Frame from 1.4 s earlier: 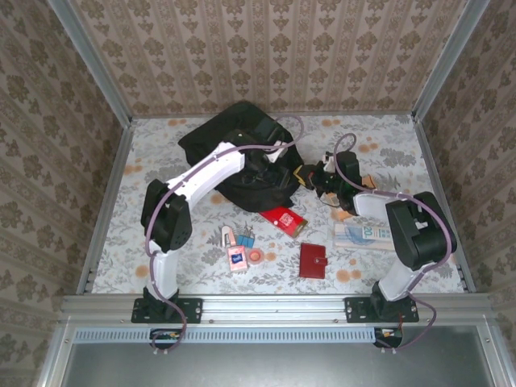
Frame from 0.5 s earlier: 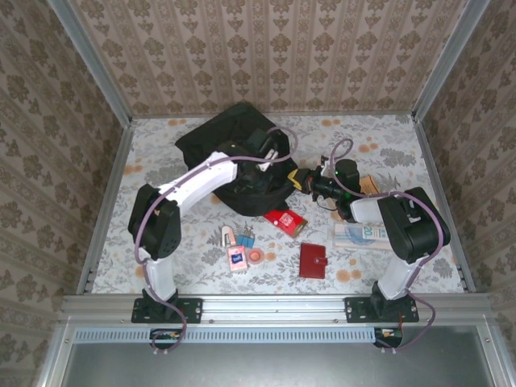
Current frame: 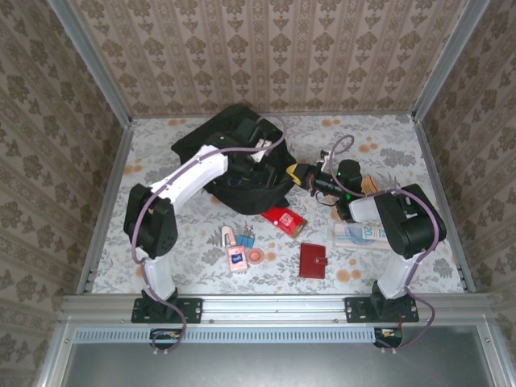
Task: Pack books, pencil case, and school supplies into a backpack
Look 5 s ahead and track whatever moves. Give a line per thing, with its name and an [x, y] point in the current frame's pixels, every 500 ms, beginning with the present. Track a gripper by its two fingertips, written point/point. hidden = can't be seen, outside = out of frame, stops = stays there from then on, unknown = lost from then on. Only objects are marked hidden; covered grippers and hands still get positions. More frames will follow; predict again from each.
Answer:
black backpack: [238, 159] [236, 162] [234, 165] [232, 168] [236, 171] stops
left gripper: [266, 186]/[271, 185] [261, 192]/[266, 191] [257, 199]/[262, 198] [252, 205]/[257, 204] [235, 189]/[241, 186] [242, 196]/[248, 193] [248, 196]/[256, 193] [252, 202]/[264, 199] [250, 205]/[262, 201] [250, 207]/[260, 203] [244, 204]/[254, 202]
right gripper: [286, 171]/[289, 168] [286, 174]/[289, 171] [287, 178]/[289, 175] [287, 181]/[289, 178] [293, 178]/[297, 173] [294, 155]/[282, 137] [269, 168]/[260, 157] [268, 168]/[260, 160] [272, 168]/[266, 161] [275, 168]/[271, 162] [275, 169]/[270, 163]

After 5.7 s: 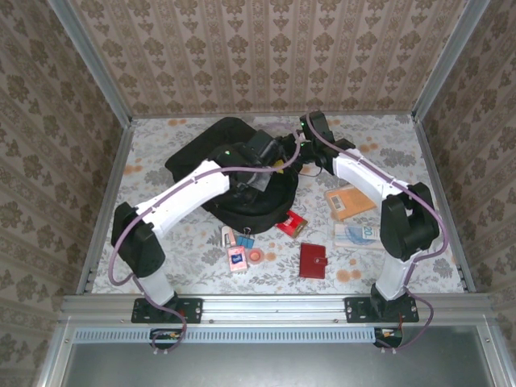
black backpack: [236, 174] [234, 171] [229, 167] [222, 162] [218, 158] [218, 158] [218, 158] [218, 158] [220, 159] stops
left gripper: [243, 202]/[249, 202] [229, 163]/[234, 161] [223, 144]/[226, 141] [222, 139]/[225, 136] [221, 135]/[224, 132] [222, 134]/[225, 131] [222, 134]/[225, 131] [223, 133]/[226, 130] [224, 133]/[227, 130] [223, 137]/[226, 134] [222, 139]/[225, 137]
right gripper: [273, 167]/[274, 161] [299, 174]/[286, 164] [318, 201]/[293, 190] [332, 240]/[297, 233] [338, 265]/[298, 259] [327, 264]/[298, 259] [318, 258]/[303, 256] [320, 249]/[307, 246] [326, 242]/[304, 238] [327, 249]/[295, 245] [327, 254]/[289, 252]

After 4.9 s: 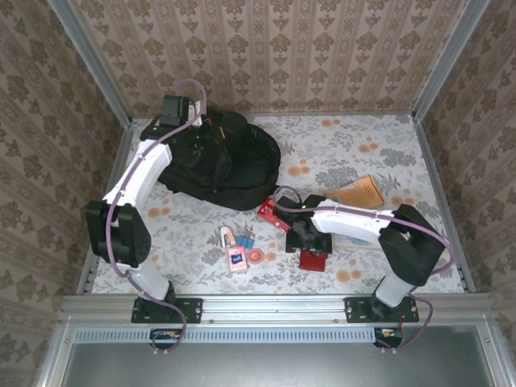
black backpack: [222, 161] [222, 161] [222, 161] [223, 161] [224, 160] [223, 156] [223, 154] [227, 159] [230, 162] stops
dark red wallet: [313, 253] [313, 254] [316, 253] [304, 218] [272, 166] [241, 151] [231, 152] hidden hidden hidden hidden
flat red packet: [281, 216] [281, 216] [281, 216] [285, 218] [289, 219] [290, 221] [290, 221] [290, 221] [289, 221] [289, 221] [281, 218]
left gripper: [222, 139]/[225, 137] [222, 139]/[225, 137] [223, 138]/[227, 135] [226, 134]/[229, 131] [227, 129]/[230, 126] [225, 121]/[228, 118] [222, 116]/[225, 113] [226, 125]/[229, 123] [235, 136]/[238, 133] [244, 146]/[247, 143] [244, 149]/[248, 147]
right gripper: [328, 254]/[288, 252] [320, 255]/[295, 253] [318, 253]/[307, 252] [306, 219]/[301, 216] [275, 164]/[272, 160] [249, 149]/[244, 141] [253, 152]/[240, 139] [273, 169]/[256, 157] [295, 204]/[278, 190] [318, 239]/[300, 223] [307, 233]/[295, 220]

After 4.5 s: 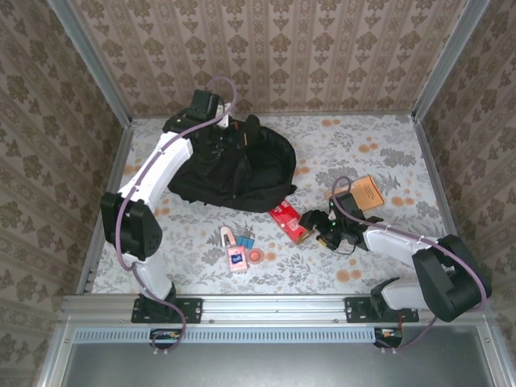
black backpack: [234, 166] [231, 167] [227, 167] [226, 167] [223, 165] [224, 165] [229, 166] [235, 168] [237, 167] [231, 162] [225, 158]
flat red packet: [289, 221] [281, 218] [273, 214] [268, 212] [283, 207] [288, 194] [278, 179] [268, 163] [245, 167] [242, 166] [239, 165]
left gripper: [244, 146]/[247, 143] [244, 149]/[248, 147] [245, 152]/[248, 150] [245, 154]/[248, 151] [235, 143]/[238, 140] [232, 135]/[235, 133] [238, 135]/[241, 133] [244, 135]/[248, 132] [248, 133]/[252, 131] [234, 128]/[238, 125] [223, 126]/[227, 123]
right gripper: [318, 239]/[300, 223] [307, 233]/[295, 220] [296, 226]/[290, 216] [284, 219]/[281, 213] [296, 215]/[294, 211] [301, 202]/[298, 198] [290, 182]/[288, 178] [280, 163]/[277, 159] [256, 158]/[251, 148] [264, 175]/[261, 162] [266, 198]/[265, 185]

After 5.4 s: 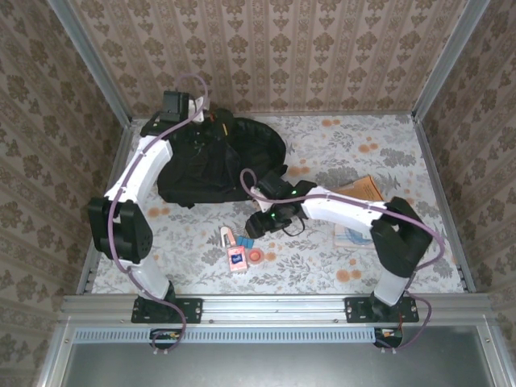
black backpack: [221, 160] [221, 160] [221, 160] [228, 162] [239, 166] [247, 168] stops
blue binder clip: [245, 239] [245, 239] [247, 238] [259, 217] [276, 183] [288, 157] [275, 163] [262, 170] [254, 173] hidden hidden
left gripper: [224, 135]/[227, 133] [225, 134]/[228, 132] [225, 134]/[228, 131] [232, 133]/[236, 130] [245, 131]/[248, 128] [254, 129]/[258, 126] [253, 128]/[256, 125] [251, 126]/[254, 124] [249, 127]/[253, 125] [248, 132]/[251, 129] [246, 137]/[249, 134]
right gripper: [251, 239]/[246, 231] [246, 237]/[241, 232] [248, 235]/[243, 232] [259, 213]/[255, 211] [276, 180]/[272, 177] [288, 153]/[284, 150] [280, 159]/[274, 153] [273, 164]/[265, 157] [269, 182]/[265, 171] [269, 224]/[272, 207] [259, 273]/[258, 255]

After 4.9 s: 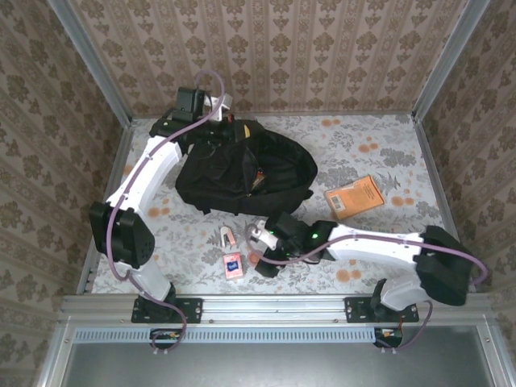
black backpack: [246, 170] [244, 169] [243, 169] [242, 168] [242, 168] [247, 169] [256, 171] [264, 173] [250, 168] [235, 163] [235, 162]
flat red packet: [256, 178] [253, 176] [253, 176] [251, 175] [251, 177] [256, 179] [265, 182] [273, 184] hidden hidden hidden
pink tape roll: [255, 258] hidden hidden hidden hidden hidden hidden hidden hidden [256, 171] [256, 171]
left gripper: [248, 137]/[251, 135] [241, 135]/[244, 132] [239, 134]/[243, 131] [238, 133]/[241, 131] [248, 135]/[251, 133] [257, 134]/[260, 132] [261, 131]/[264, 129] [264, 128]/[268, 126] [251, 128]/[254, 125] [237, 127]/[240, 125] [236, 127]/[239, 124]
right gripper: [261, 273]/[259, 255] [250, 274]/[255, 254] [251, 269]/[257, 253] [253, 266]/[259, 252] [267, 237]/[272, 224] [277, 211]/[284, 196] [279, 200]/[292, 181] [281, 189]/[300, 167] [247, 219]/[268, 202] [212, 248]/[236, 237] [215, 248]/[234, 239]

